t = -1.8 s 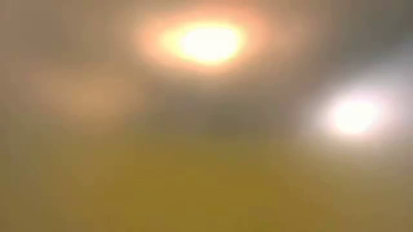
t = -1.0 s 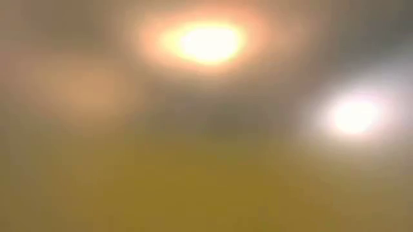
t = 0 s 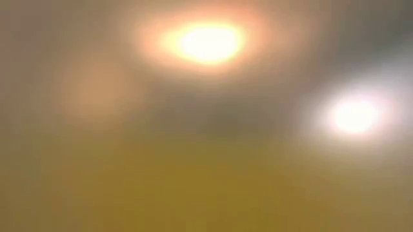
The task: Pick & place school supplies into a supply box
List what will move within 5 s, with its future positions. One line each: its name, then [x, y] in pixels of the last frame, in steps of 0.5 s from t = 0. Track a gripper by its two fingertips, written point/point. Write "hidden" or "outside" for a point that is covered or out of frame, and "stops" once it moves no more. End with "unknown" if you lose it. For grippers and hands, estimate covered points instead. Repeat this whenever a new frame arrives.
dark marker: hidden hidden hidden hidden hidden hidden hidden hidden [198, 106] [204, 122] [220, 164]
left gripper: outside outside outside outside outside outside outside outside [188, 103]/[214, 103] [194, 119]/[220, 119] [201, 122]/[228, 124]

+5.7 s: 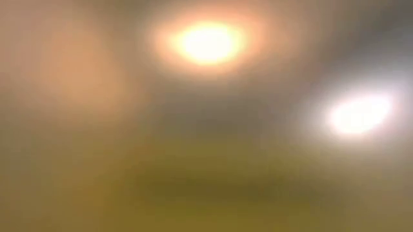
left gripper: outside outside outside [52, 58]/[78, 58] [40, 110]/[68, 110] [46, 113]/[71, 113] [48, 113]/[71, 113] [54, 107]/[77, 107] [82, 81]/[104, 81] [109, 55]/[132, 55] [137, 56]/[159, 56]

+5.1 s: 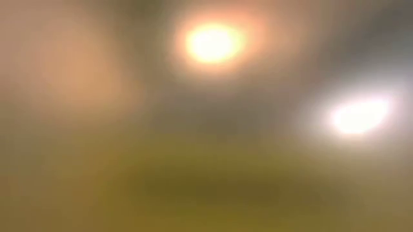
dark marker: [229, 188] [229, 188] [227, 188] [218, 188] [218, 188] [212, 187] [208, 187] [208, 187] hidden hidden hidden
red marker: hidden [210, 93] [190, 132] [187, 136] [186, 138] [184, 136] [184, 141] [187, 154] [201, 189] stops
left gripper: [142, 64]/[165, 64] [84, 87]/[110, 84] [75, 120]/[104, 117] [78, 124]/[107, 121] [82, 127]/[111, 124] [80, 124]/[109, 121] [76, 127]/[105, 124] [88, 117]/[116, 115] [142, 71]/[165, 71] outside outside

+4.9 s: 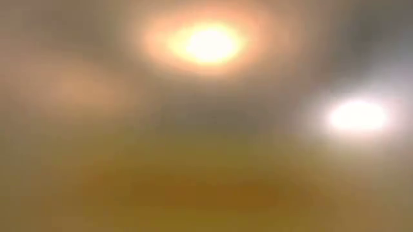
translucent supply box with yellow rim: [206, 116] [206, 116] [206, 116] [206, 116] [206, 116] [206, 116] [206, 116] [206, 116] [206, 116] [206, 116] [206, 107]
red marker: [201, 189] [201, 189] [201, 189] [201, 189] [201, 189] [201, 189] [201, 189] [201, 189] [201, 189] [201, 189] [203, 171]
right gripper: outside outside outside outside outside outside outside outside outside [314, 85]/[339, 86] [312, 133]/[332, 135]

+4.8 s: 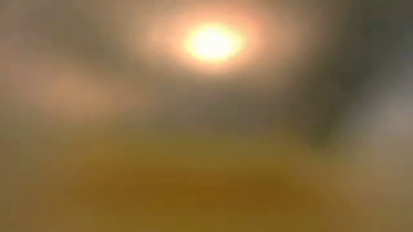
translucent supply box with yellow rim: [206, 116] [206, 94] [206, 106] [206, 118] stops
red marker: [201, 189] [206, 143] [208, 162] [209, 182] [210, 186] stops
right gripper: [311, 140]/[329, 143] [313, 122]/[336, 124] outside outside outside outside outside outside outside outside outside

